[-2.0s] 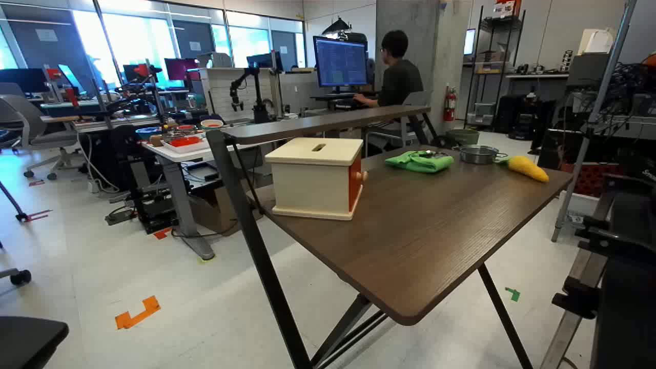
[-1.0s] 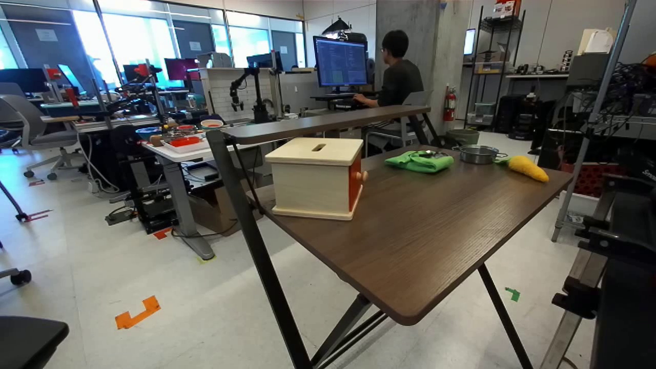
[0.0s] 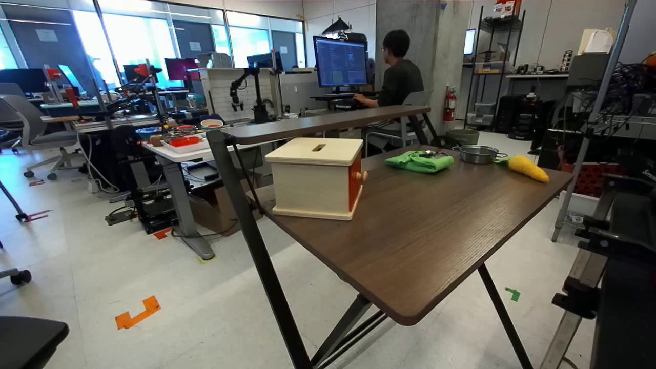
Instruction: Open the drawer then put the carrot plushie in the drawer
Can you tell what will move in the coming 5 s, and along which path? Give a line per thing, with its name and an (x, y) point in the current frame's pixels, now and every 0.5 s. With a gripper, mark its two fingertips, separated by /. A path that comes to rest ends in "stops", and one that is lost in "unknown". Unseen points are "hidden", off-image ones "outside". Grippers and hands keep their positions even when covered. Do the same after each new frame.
gripper: outside outside outside outside outside outside outside (494, 4)/outside (457, 29)/(452, 21) (457, 27)/(455, 23) (464, 86)/(470, 88)

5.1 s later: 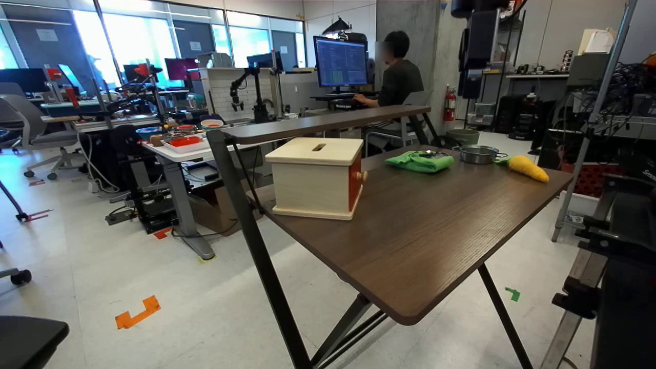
gripper: (464, 94)/(470, 97) (442, 135)/(448, 149) (413, 154)/(415, 174) (386, 156)/(384, 176) (374, 171)/(366, 188) (372, 182)/(368, 188) (370, 185)/(370, 185) (370, 181)/(367, 187) (366, 171)/(359, 185) (368, 179)/(365, 185) (368, 179)/(366, 185)

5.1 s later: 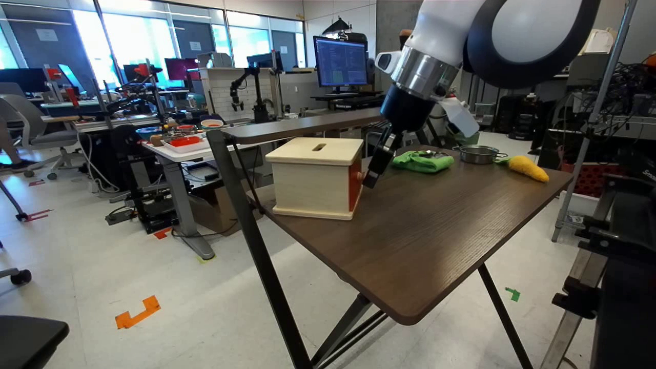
wooden drawer with red front: (329, 180) (350, 181) (370, 182) (380, 184) stops
gripper: (370, 179)/(368, 185) (388, 180)/(386, 185) (414, 183)/(413, 188) (435, 190)/(436, 203) (444, 175)/(447, 193) (489, 135)/(484, 151) (557, 136)/(537, 154) (588, 135)/(554, 149) (570, 131)/(534, 141) (548, 144)/(514, 154) (541, 161)/(508, 168)

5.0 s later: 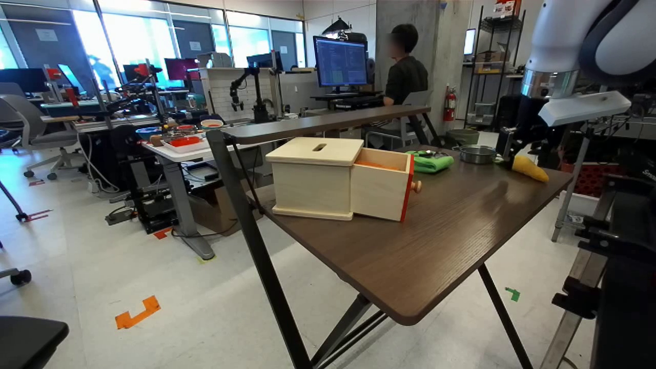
carrot plushie: (525, 167) (519, 166) (503, 147) (463, 118) (414, 103) (382, 114) (375, 132) (381, 144) (383, 154) stops
gripper: (541, 161)/(508, 168) (531, 171)/(518, 173) (512, 155)/(508, 155) (474, 117)/(471, 118) (421, 105)/(418, 105) (386, 119)/(383, 119) (382, 139)/(379, 139) (391, 151)/(388, 152) (393, 163)/(390, 163) (389, 170)/(386, 170) (395, 169)/(381, 173)

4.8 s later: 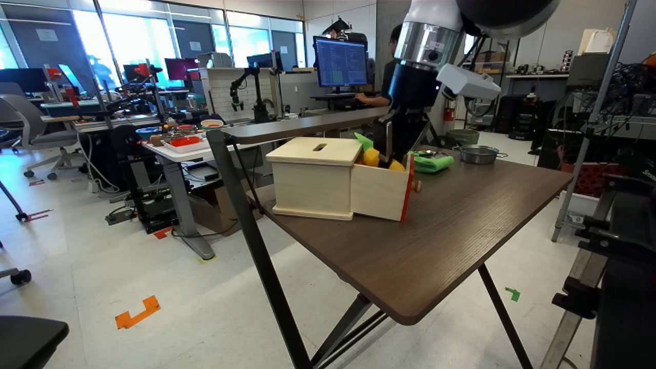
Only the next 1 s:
gripper: (392, 170)/(383, 172) (397, 160)/(373, 166) (386, 122)/(359, 123)

